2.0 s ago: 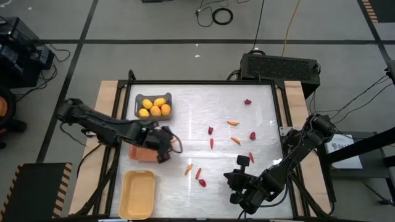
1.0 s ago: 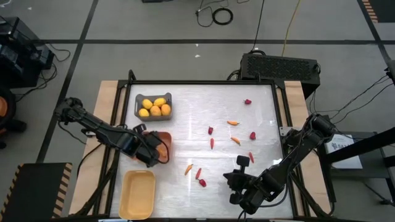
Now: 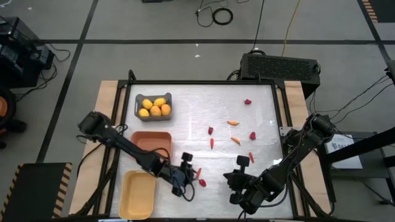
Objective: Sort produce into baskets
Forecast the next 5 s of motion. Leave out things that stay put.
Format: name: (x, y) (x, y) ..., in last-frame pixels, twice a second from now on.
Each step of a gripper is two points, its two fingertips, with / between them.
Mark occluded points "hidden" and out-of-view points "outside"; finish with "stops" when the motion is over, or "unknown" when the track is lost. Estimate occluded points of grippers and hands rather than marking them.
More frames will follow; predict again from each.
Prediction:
robot's left gripper: (197, 173)/(196, 179) (203, 167)/(204, 173) (201, 166)/(203, 171) (198, 168)/(200, 173) (204, 170)/(204, 175) (200, 170)/(197, 175) (200, 171)/(197, 175) (201, 170)/(198, 174) (198, 173)/(198, 174) (192, 164)/(192, 164) (155, 145)/(155, 145)

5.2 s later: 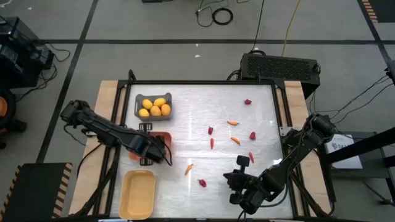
orange chili pepper: hidden hidden hidden hidden hidden hidden hidden hidden (214, 154) (193, 148) (168, 147)
robot's left gripper: (151, 142)/(151, 142) (150, 140)/(150, 141) (165, 143)/(165, 149) (170, 134)/(171, 140) (163, 126)/(163, 132) (164, 127)/(164, 134) (164, 125)/(165, 132) (164, 126)/(165, 132) (165, 124)/(166, 130) (162, 114)/(164, 120) (155, 106)/(159, 111)
robot's right gripper: (224, 174)/(224, 174) (224, 175)/(224, 175) (224, 176)/(224, 176) (238, 192)/(238, 192) (251, 187)/(253, 184) (249, 193)/(255, 187) (253, 192)/(256, 188) (253, 189)/(254, 188) (232, 165)/(232, 164) (186, 146)/(186, 146) (162, 148)/(162, 147)

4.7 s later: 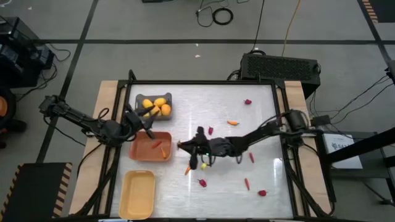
orange chili pepper: (179, 144) (161, 148) (160, 151) stops
orange chili pepper: hidden (236, 141) (236, 141) (236, 141) (236, 141) hidden hidden hidden hidden (199, 139) (184, 140)
robot's left gripper: (156, 107)/(160, 111) (158, 110)/(162, 115) (158, 109)/(162, 114) (159, 110)/(162, 115) (159, 110)/(162, 115) (162, 115)/(165, 120) stops
robot's right gripper: (177, 144)/(177, 144) (159, 148)/(160, 147) (160, 148)/(161, 144) (175, 147)/(176, 141) (210, 145)/(211, 139) (229, 145)/(231, 140) (235, 141)/(238, 137) (231, 142)/(234, 138) (233, 141)/(234, 139) (214, 140)/(215, 140) (182, 133)/(182, 132)

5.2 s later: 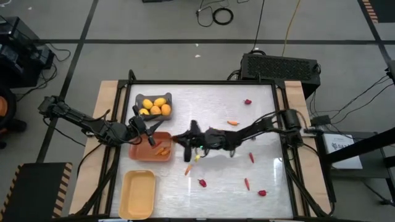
orange chili pepper: (173, 140) (157, 150) (160, 154) (159, 158) stops
robot's right gripper: (171, 138)/(171, 138) (154, 148)/(154, 148) (156, 147)/(157, 146) (160, 149)/(161, 144) (205, 148)/(206, 143) (240, 150)/(243, 145) (253, 152)/(257, 148) (251, 159)/(254, 156) (250, 159)/(253, 155) (248, 161)/(252, 157) (248, 161)/(252, 158)

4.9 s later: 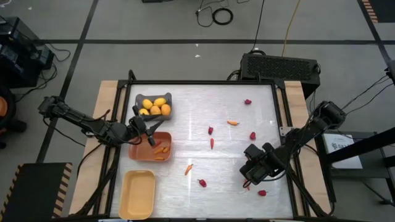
slender red chili pepper: hidden hidden hidden (250, 157) (246, 159) (214, 154) (189, 149) (166, 146) (162, 149) (162, 155) (161, 155)
robot's right gripper: (248, 161)/(252, 158) (250, 159)/(254, 156) (251, 159)/(255, 157) (251, 160)/(252, 159) (247, 161)/(247, 161) (214, 154)/(214, 154) (192, 148)/(192, 148) (166, 147)/(166, 146) (161, 149)/(162, 147) (162, 150)/(163, 146) (186, 156)/(187, 152)

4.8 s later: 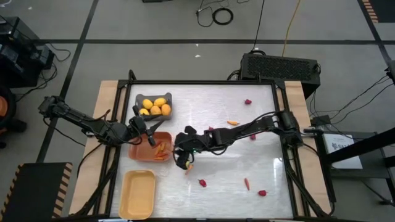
robot's right gripper: (172, 152)/(174, 147) (206, 159)/(208, 155) (231, 182)/(233, 177) (247, 187)/(251, 183) (246, 189)/(249, 185) (246, 188)/(249, 185) (241, 186)/(243, 185) (237, 186)/(242, 181) (234, 190)/(240, 184) (237, 187)/(239, 185) (212, 171)/(212, 171)

